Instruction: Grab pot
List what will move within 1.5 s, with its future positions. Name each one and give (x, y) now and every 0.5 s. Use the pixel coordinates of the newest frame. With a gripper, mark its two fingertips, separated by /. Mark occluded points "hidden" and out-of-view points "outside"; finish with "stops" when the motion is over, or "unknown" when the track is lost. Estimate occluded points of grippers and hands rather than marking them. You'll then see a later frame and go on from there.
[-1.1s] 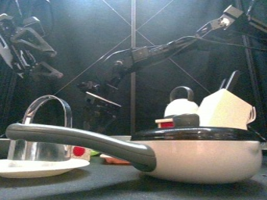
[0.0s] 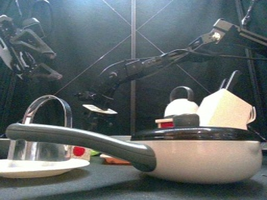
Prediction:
right gripper: (89, 147)/(102, 147) (90, 147)/(100, 147) (92, 147)/(96, 147) (92, 146)/(95, 146)

